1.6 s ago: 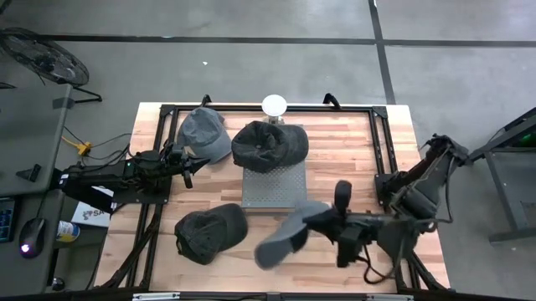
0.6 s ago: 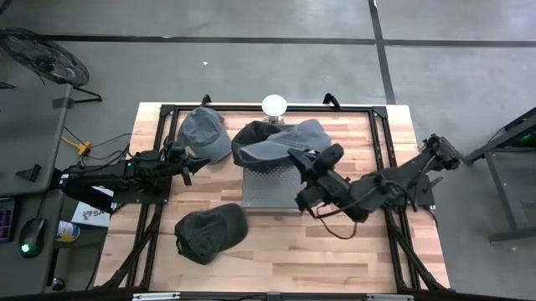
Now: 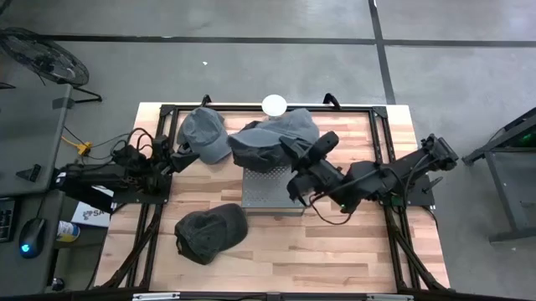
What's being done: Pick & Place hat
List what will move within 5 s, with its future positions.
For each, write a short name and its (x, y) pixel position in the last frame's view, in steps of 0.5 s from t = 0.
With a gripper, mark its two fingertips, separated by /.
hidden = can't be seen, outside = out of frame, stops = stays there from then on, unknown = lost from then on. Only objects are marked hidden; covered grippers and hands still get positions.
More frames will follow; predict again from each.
blue-gray baseball cap: (281, 131) (269, 133) (259, 138) (259, 160) (267, 183) (266, 192) (262, 191) (261, 189) (261, 189) (262, 188) (264, 185)
robot's left gripper: (200, 156)/(200, 157) (211, 155)/(206, 161) (227, 145)/(219, 159) (226, 140)/(216, 155) (237, 156)/(222, 161) (241, 159)/(226, 163) (249, 180)/(230, 184) (250, 190)/(233, 193) (245, 191)/(239, 192) (242, 192)/(241, 192) (242, 186)/(240, 187)
robot's right gripper: (280, 139)/(280, 138) (277, 136)/(277, 136) (282, 135)/(283, 135) (300, 154)/(300, 154) (306, 168)/(306, 167) (296, 165)/(296, 165) (288, 163)/(288, 162) (286, 160)/(286, 160) (286, 161)/(286, 160) (286, 160)/(284, 156) (289, 160)/(284, 151)

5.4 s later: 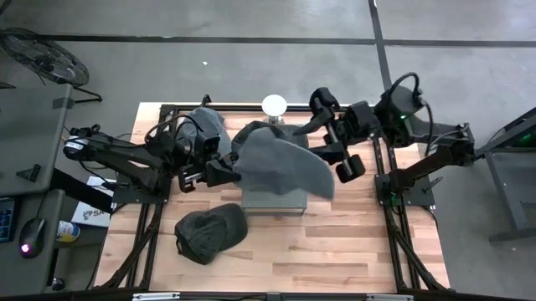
blue-gray baseball cap: (279, 165) (234, 186) (238, 172) (241, 158) (244, 152) (245, 151) (245, 153) (246, 156) (249, 159) (257, 162) (262, 160)
robot's left gripper: (243, 178)/(241, 179) (247, 173)/(246, 173) (248, 159)/(247, 160) (243, 143)/(242, 144) (233, 135)/(233, 136) (241, 136)/(240, 137) (236, 132)/(235, 134) (236, 132)/(235, 134) (236, 134)/(235, 135) (245, 140)/(245, 141) (250, 143)/(248, 145)
robot's right gripper: (303, 152)/(296, 135) (310, 136)/(308, 121) (295, 141)/(298, 133) (289, 155)/(293, 151) (294, 162)/(293, 160) (285, 163)/(283, 158) (286, 175)/(281, 168) (288, 184)/(282, 176) (289, 178)/(283, 170) (290, 172)/(284, 165) (287, 170)/(287, 169)

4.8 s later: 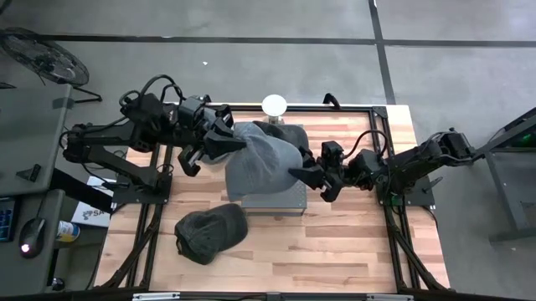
blue-gray baseball cap: (260, 162) (264, 156) (269, 156) (275, 158) (276, 167) (276, 177) stops
robot's left gripper: (247, 141)/(247, 143) (250, 143)/(248, 146) (248, 139)/(239, 151) (217, 114)/(209, 129) (214, 113)/(209, 127) (215, 112)/(210, 126) stops
robot's right gripper: (289, 170)/(285, 166) (288, 172)/(288, 171) (294, 172)/(294, 172) (306, 167)/(306, 167) (298, 174)/(298, 174) (304, 186)/(304, 186) (297, 185)/(297, 185) (293, 186)/(293, 186) (293, 188)/(293, 187) (293, 190)/(294, 188) (295, 193)/(297, 192)

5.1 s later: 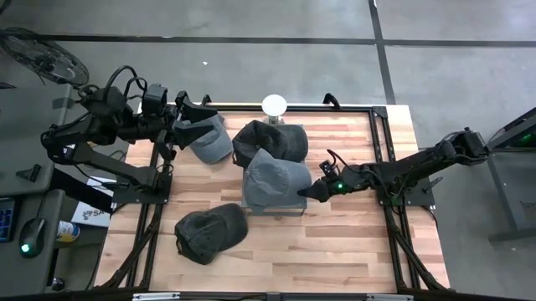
robot's left gripper: (218, 113)/(214, 126) (217, 112)/(213, 126) (211, 113)/(217, 122) (207, 110)/(215, 116) (204, 111)/(211, 116) (197, 108)/(207, 112) (190, 107)/(203, 112) (189, 105)/(201, 108) (188, 110)/(201, 115) (190, 116)/(200, 119) (192, 120)/(194, 120)
robot's right gripper: (296, 193)/(298, 192) (309, 190)/(312, 189) (328, 184)/(330, 182) (338, 168)/(338, 166) (349, 146)/(348, 140) (347, 144)/(348, 136) stops

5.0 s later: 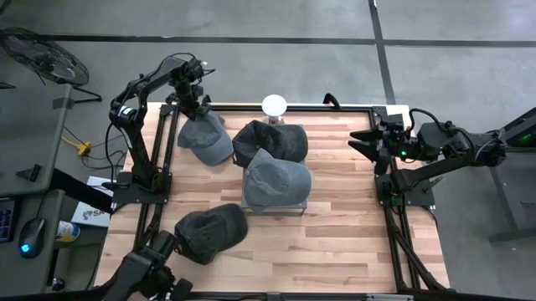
blue-gray baseball cap: (205, 137) (205, 140) (199, 135) (192, 106) (193, 82) (193, 71) (216, 69) (235, 86) (250, 97) (264, 105) (278, 113)
robot's left gripper: (192, 120)/(194, 120) (190, 124)/(190, 124) (188, 120)/(188, 120) (187, 96)/(187, 96) (179, 65)/(179, 65) (182, 51)/(182, 51) (205, 42)/(205, 42) (230, 65)/(230, 65) (255, 79)/(255, 79) (274, 85)/(273, 86) (280, 93)/(280, 93)
robot's right gripper: (346, 143)/(348, 135) (346, 143)/(348, 135) (346, 144)/(348, 136) (346, 144)/(348, 137) (346, 144)/(347, 137) (335, 145)/(337, 138) (320, 143)/(323, 132) (304, 141)/(306, 132) (310, 133)/(312, 123) (315, 121)/(318, 108) (303, 110)/(305, 95)

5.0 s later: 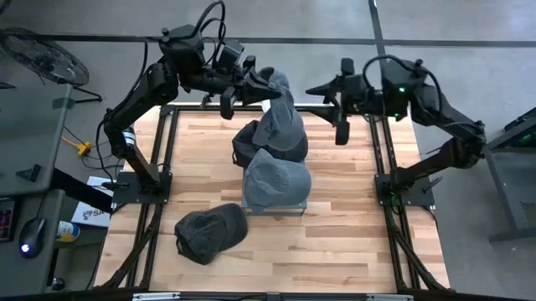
blue-gray baseball cap: (278, 113) (276, 113) (274, 113) (272, 112) (272, 111) (274, 119) (276, 127) (284, 138) (295, 153) (283, 165) (273, 175)
robot's left gripper: (280, 93)/(280, 93) (280, 95)/(280, 96) (280, 95)/(280, 96) (280, 97)/(279, 98) (280, 97)/(279, 98) (280, 98)/(279, 100) (277, 93)/(275, 100) (253, 80)/(248, 93) (235, 87)/(233, 98) stops
robot's right gripper: (303, 110)/(305, 95) (289, 110)/(292, 87) (282, 112)/(283, 87) (278, 111)/(278, 90) (278, 100)/(278, 95) (278, 102)/(278, 102) (282, 108)/(282, 108) (290, 121)/(290, 121) (294, 140)/(294, 140) (286, 162)/(286, 162) (276, 170)/(276, 170)

